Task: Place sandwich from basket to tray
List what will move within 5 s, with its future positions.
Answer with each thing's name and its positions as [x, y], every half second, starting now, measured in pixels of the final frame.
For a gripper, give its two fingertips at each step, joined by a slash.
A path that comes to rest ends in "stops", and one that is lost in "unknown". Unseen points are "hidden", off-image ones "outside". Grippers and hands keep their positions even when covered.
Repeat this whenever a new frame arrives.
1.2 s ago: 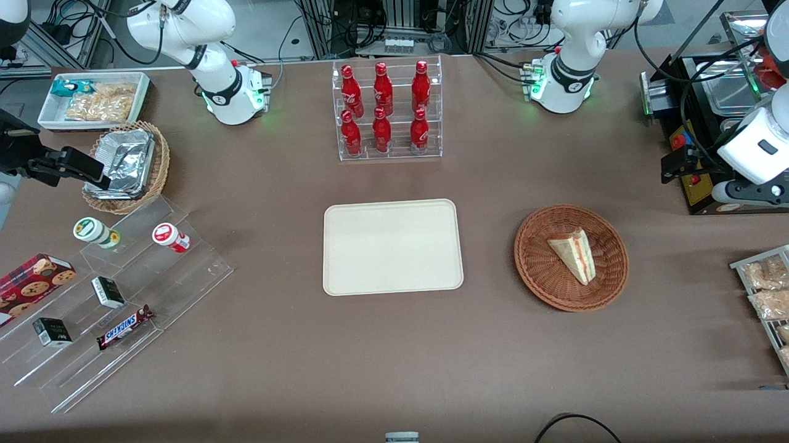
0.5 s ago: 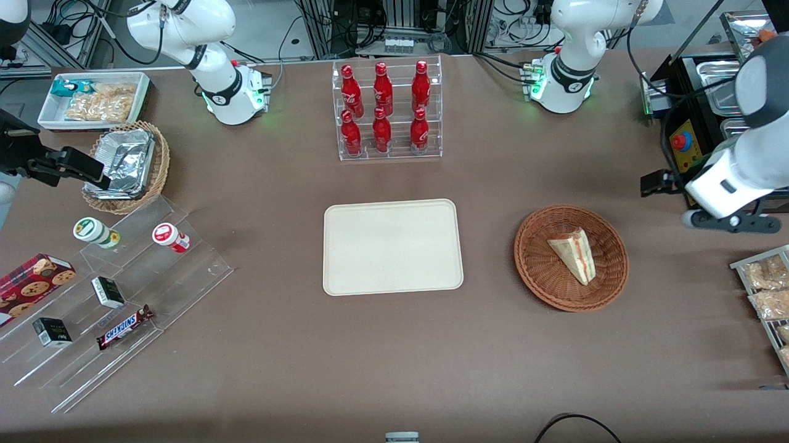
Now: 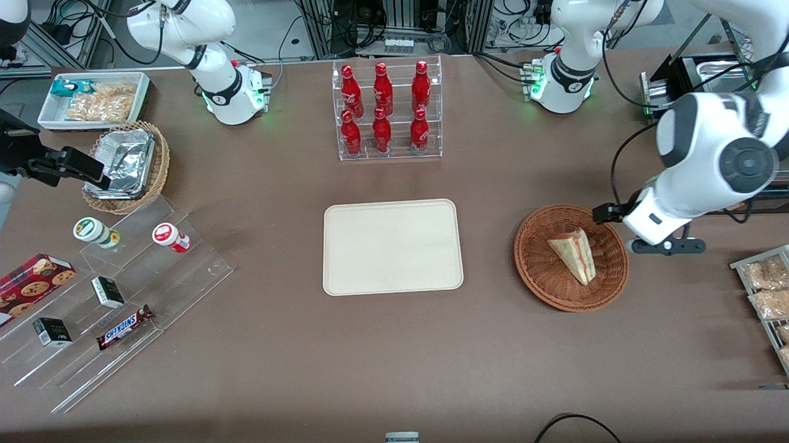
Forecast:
wrapped triangular sandwich: [574, 255] [574, 255] [574, 255] [574, 255] [574, 255] [572, 255] [539, 252] [506, 249] [452, 245] [424, 244] [407, 245]
gripper: [598, 221]/[639, 220] [576, 241]/[610, 230] [573, 244]/[601, 226] [568, 250]/[594, 231] [565, 252]/[587, 236] [571, 249]/[578, 243] [564, 241]/[569, 238] [509, 225]/[514, 225] [448, 220]/[454, 220] [409, 223]/[414, 222] [388, 225]/[393, 224]

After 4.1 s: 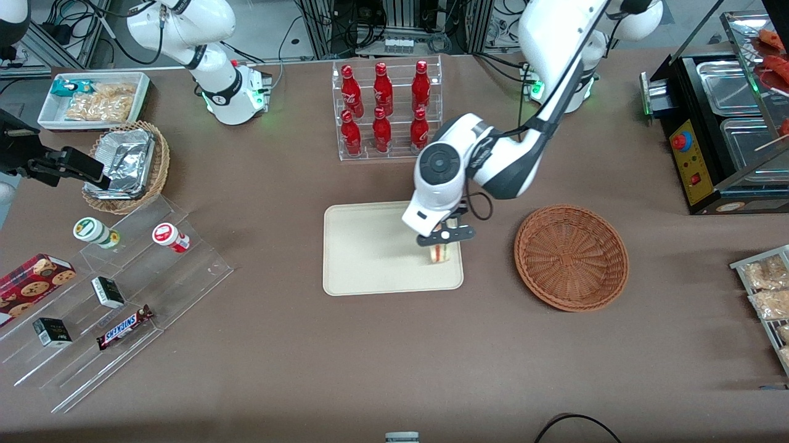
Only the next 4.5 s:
wrapped triangular sandwich: [438, 244] [420, 245] [402, 245] [389, 246] stops
gripper: [436, 221]/[441, 220] [401, 222]/[406, 222] [386, 226]/[391, 225] [387, 229]/[392, 229] [387, 232]/[396, 231] [370, 229]/[403, 222] [418, 228]/[455, 215] [464, 236]/[501, 224] [515, 221]/[557, 211] [606, 189]/[653, 189]

